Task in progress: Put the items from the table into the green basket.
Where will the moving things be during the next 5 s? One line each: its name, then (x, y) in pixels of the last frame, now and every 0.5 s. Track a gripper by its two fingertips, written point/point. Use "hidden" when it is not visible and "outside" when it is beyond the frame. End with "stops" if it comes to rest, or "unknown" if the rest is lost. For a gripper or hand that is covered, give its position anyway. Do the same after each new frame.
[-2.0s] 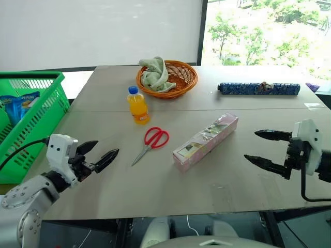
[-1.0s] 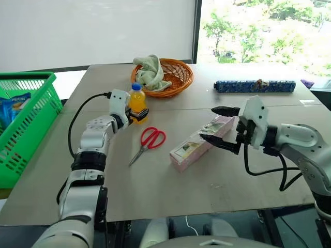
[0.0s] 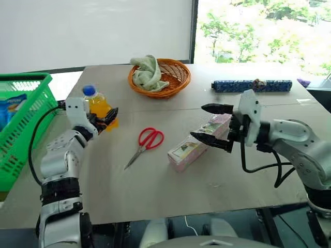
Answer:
orange drink bottle: (100, 108) (100, 129) (117, 143) (130, 156) (128, 157) (127, 157) (76, 126) (1, 86) hidden hidden hidden
red-handled scissors: (146, 145) (154, 142) (153, 143) (151, 144) (149, 144) (145, 146) (145, 145) (150, 143) (151, 143) (149, 144) (148, 144)
long pink box: (200, 142) (207, 142) (206, 142) (204, 142) (202, 143) (199, 142) (198, 141) (204, 141) stops
left gripper: (98, 107)/(118, 109) (100, 127)/(119, 127) (94, 130)/(114, 133) (94, 134)/(115, 140) (120, 142)/(126, 163) (129, 146)/(132, 166) (127, 143)/(135, 163) outside outside (125, 112)/(141, 116) (94, 103)/(108, 105)
right gripper: (201, 107)/(190, 133) (197, 109)/(187, 136) (200, 110)/(190, 136) (203, 112)/(193, 137) (206, 114)/(195, 138) (207, 116)/(195, 141) (193, 111)/(183, 140) (169, 97)/(162, 133) (177, 96)/(169, 128) (197, 103)/(188, 132) (195, 103)/(186, 132)

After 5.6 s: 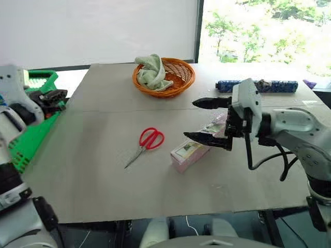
red-handled scissors: (146, 145) (148, 144) (144, 145) (142, 146) (138, 141) (103, 127) (84, 120) (81, 121) (78, 123) (72, 125) (93, 114)
long pink box: (203, 142) (205, 142) (201, 142) (198, 141) (200, 140) (198, 141) (202, 141) (200, 140) (198, 139) (159, 132) (24, 52)
left gripper: (56, 92)/(68, 92) (90, 119)/(105, 123) (111, 137)/(126, 145) (129, 150)/(142, 160) (127, 148)/(133, 151) (96, 136)/(101, 138) (127, 119)/(137, 127) (166, 122)/(179, 136) (188, 135)/(201, 150) (148, 133)/(162, 142) (33, 67)/(43, 86)
right gripper: (192, 103)/(184, 133) (195, 106)/(186, 136) (200, 109)/(190, 138) (204, 111)/(193, 139) (204, 111)/(193, 139) (201, 111)/(191, 139) (210, 113)/(199, 141) (228, 119)/(215, 145) (247, 127)/(232, 151) (236, 129)/(226, 155) (163, 84)/(156, 120)

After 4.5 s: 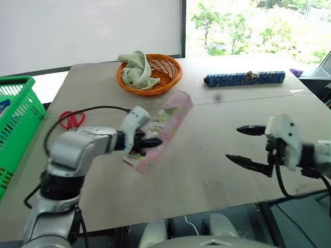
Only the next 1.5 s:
red-handled scissors: (72, 125) (93, 114) (96, 112) (83, 118)
long pink box: (159, 132) (24, 52) (6, 90) (1, 107)
left gripper: (148, 133)/(162, 142) (33, 67)/(43, 86) (25, 78)/(32, 88) (127, 92)/(147, 101)
right gripper: (236, 129)/(226, 155) (163, 84)/(156, 120) (174, 91)/(166, 122) (226, 99)/(211, 118)

